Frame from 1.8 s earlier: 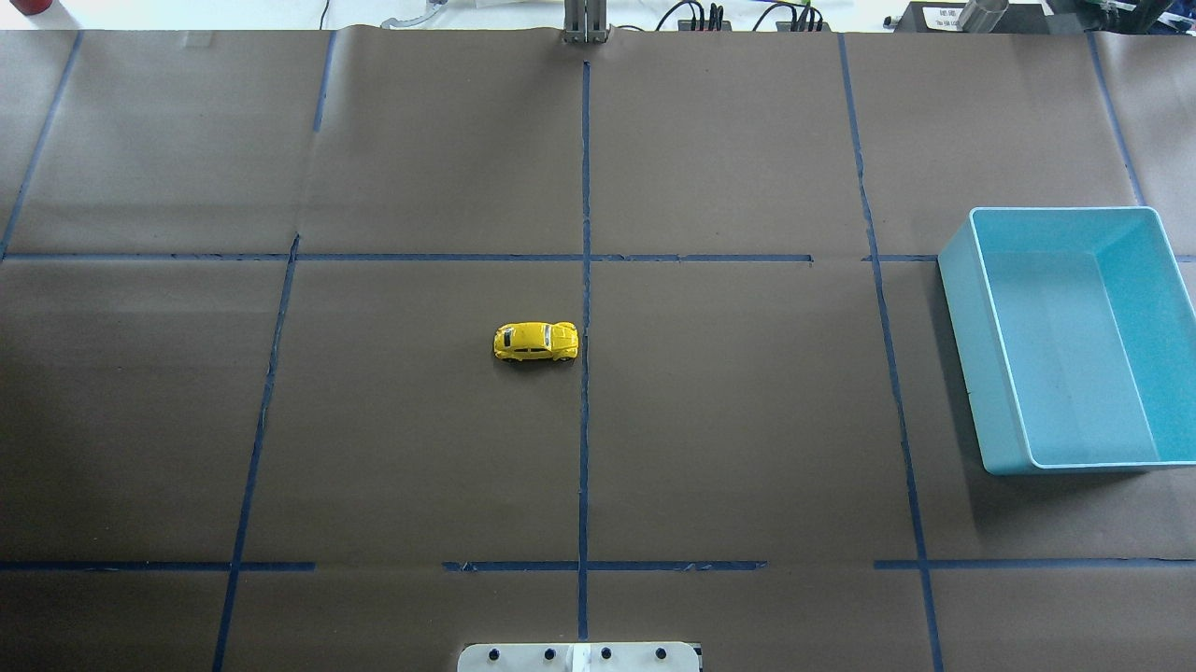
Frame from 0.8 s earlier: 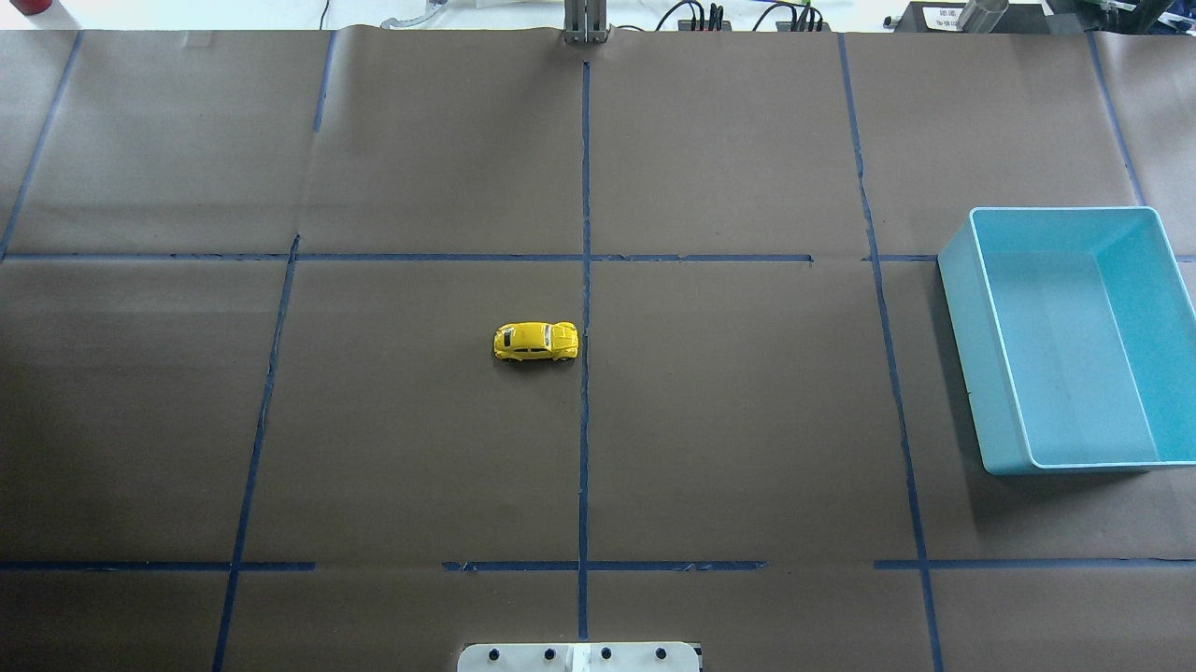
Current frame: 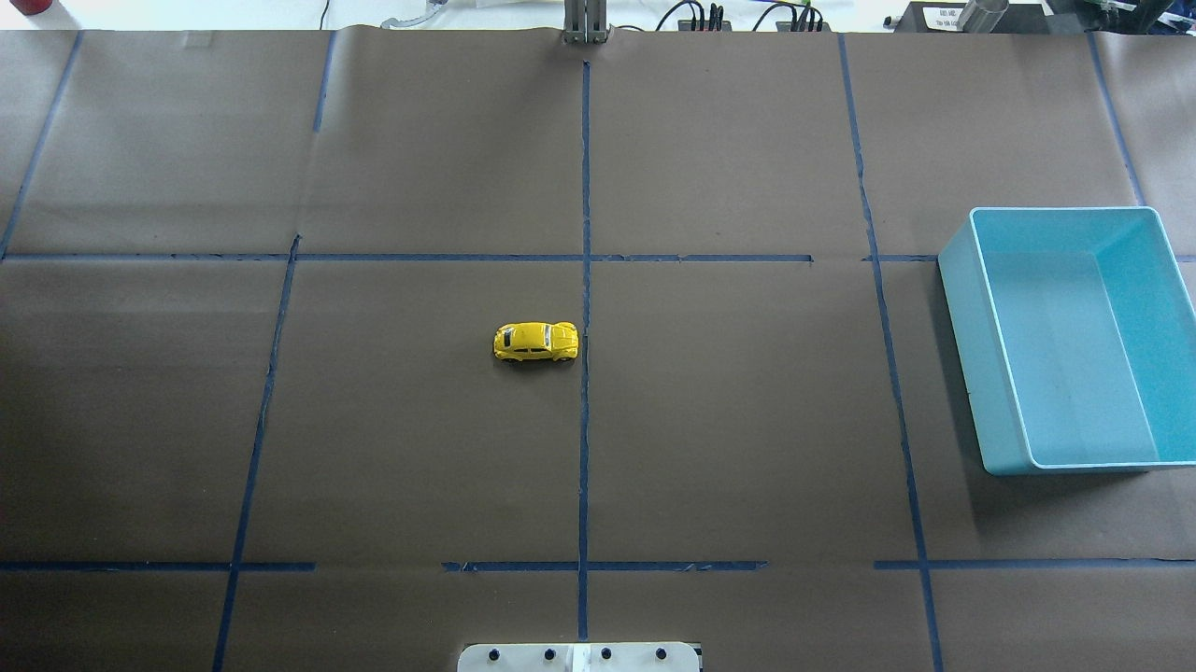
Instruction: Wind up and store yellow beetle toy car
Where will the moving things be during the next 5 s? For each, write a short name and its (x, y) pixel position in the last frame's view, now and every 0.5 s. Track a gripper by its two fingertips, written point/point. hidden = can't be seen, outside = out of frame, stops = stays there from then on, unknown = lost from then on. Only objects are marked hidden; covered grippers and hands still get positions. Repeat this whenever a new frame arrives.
robot's left gripper: outside/(46, 275) (241, 267)/(274, 313) (419, 350)/(443, 416) (490, 389)/(509, 461) (532, 341)/(538, 417) (593, 279)/(582, 353) (593, 280)/(584, 351) (561, 303)/(554, 370) (558, 312)/(550, 376) stops

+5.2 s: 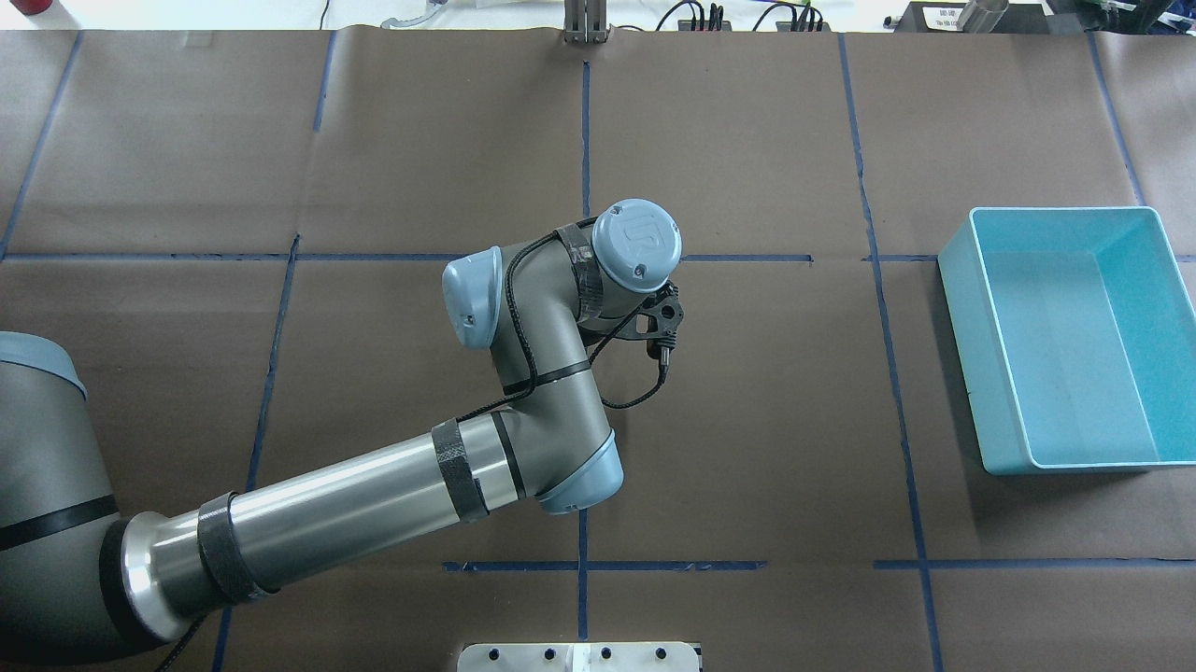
yellow beetle toy car: hidden (557, 330) (577, 327) (597, 324) (600, 325) (594, 329) (586, 331) (576, 333) (559, 337) (547, 338) (526, 343)
robot's left gripper: (559, 322)/(554, 366) (577, 311)/(572, 346) (613, 297)/(609, 333) (623, 298)/(621, 333) (618, 312)/(616, 347) (614, 312)/(613, 347) (609, 312)/(607, 347) (597, 316)/(595, 351) (582, 320)/(579, 355) (563, 322)/(561, 356) (546, 328)/(543, 361)

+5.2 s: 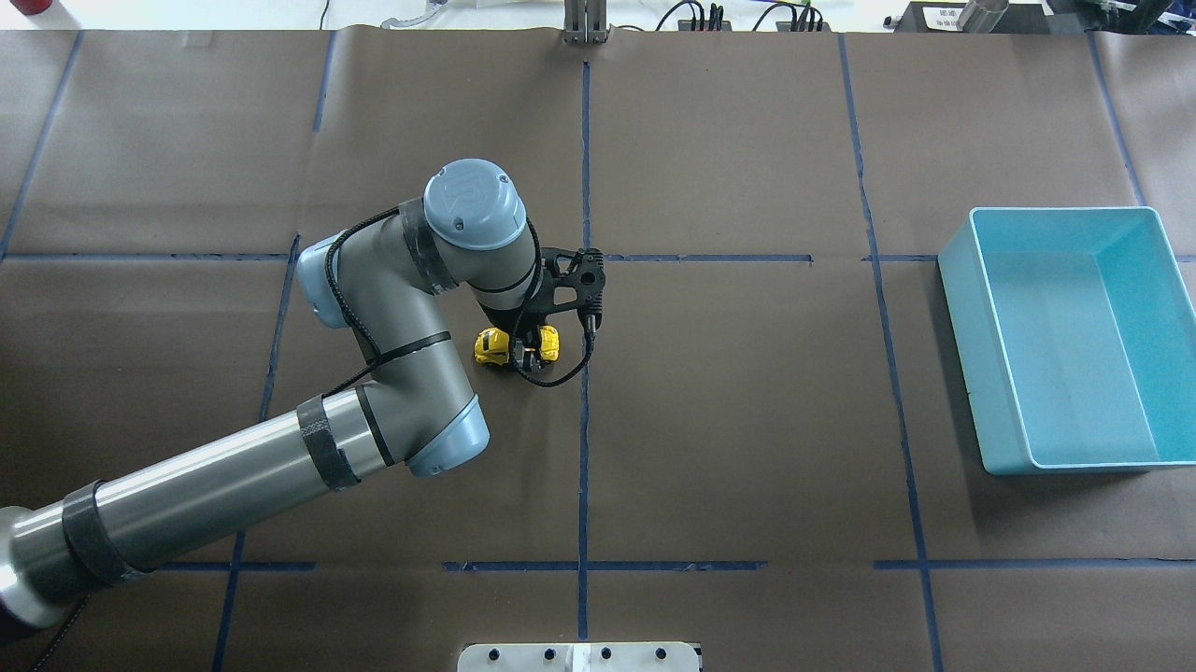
yellow beetle toy car: (518, 345) (506, 352) (516, 355) (739, 355) (894, 355) (906, 355) stops
robot's left gripper: (539, 330)/(536, 364) (522, 336)/(519, 370) (520, 327)/(514, 381) (520, 322)/(514, 384) (515, 308)/(509, 371) (481, 271)/(480, 333) (395, 240)/(404, 296) (229, 204)/(252, 250) (7, 188)/(50, 223) outside outside

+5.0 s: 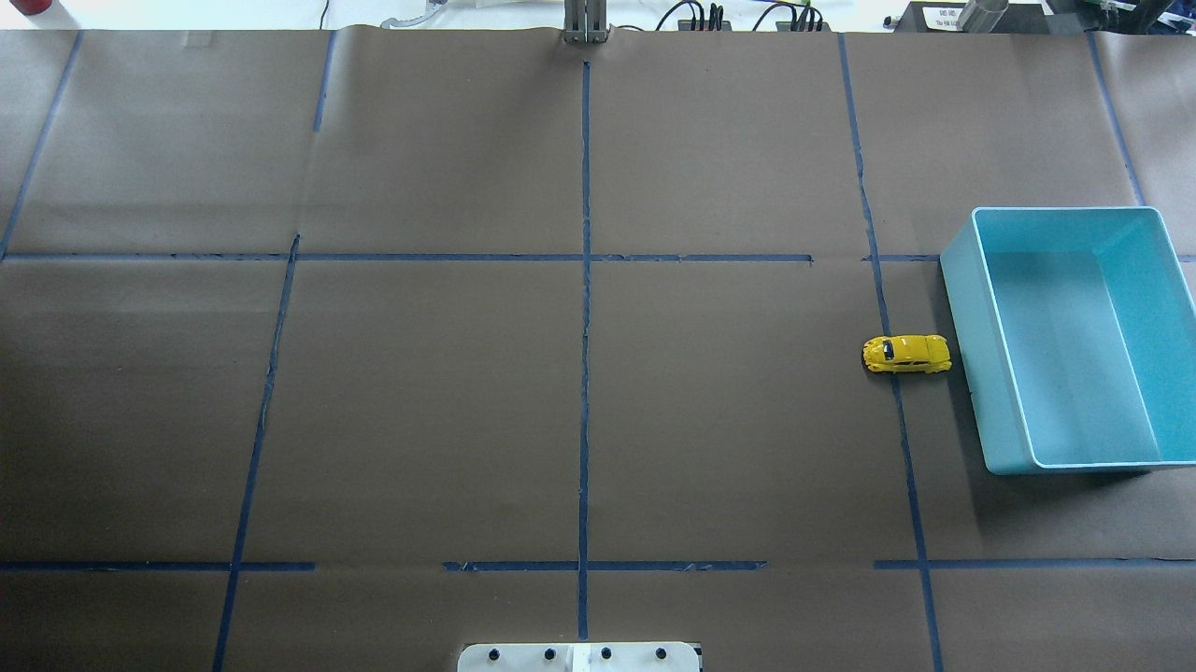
yellow beetle toy car: (906, 355) (906, 355) (906, 355) (906, 355) (906, 355) (906, 355) (906, 355) (906, 355) (910, 332) (919, 293) (954, 278)
robot's right gripper: outside (1120, 201)/(1178, 168) (997, 253)/(1030, 193) (954, 324)/(956, 253) (931, 362)/(922, 295) (918, 379)/(906, 313) (918, 383)/(906, 319) (916, 376)/(906, 325) (915, 351)/(910, 320) (926, 300)/(923, 267) (990, 296)/(986, 259)

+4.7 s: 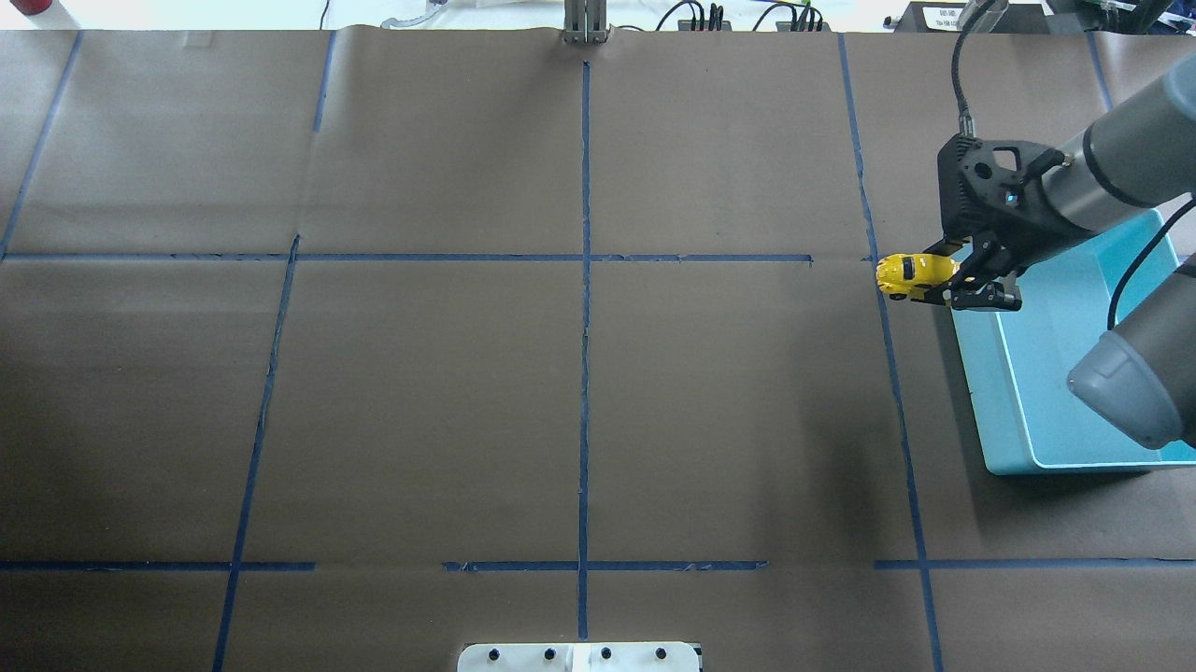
yellow beetle toy car: (923, 276) (970, 278) (1095, 273) (1091, 295) (1075, 321) (1058, 347) (1045, 370) stops
robot's right gripper: (937, 293)/(934, 257) (1028, 299)/(1023, 263) (1109, 289)/(1102, 254) (1101, 309)/(1092, 276) (1064, 343)/(1056, 313) (1063, 369)/(1056, 339) (1057, 380)/(1045, 331) (1058, 376)/(1040, 310) (1099, 332)/(1090, 263) (1167, 267)/outside outside

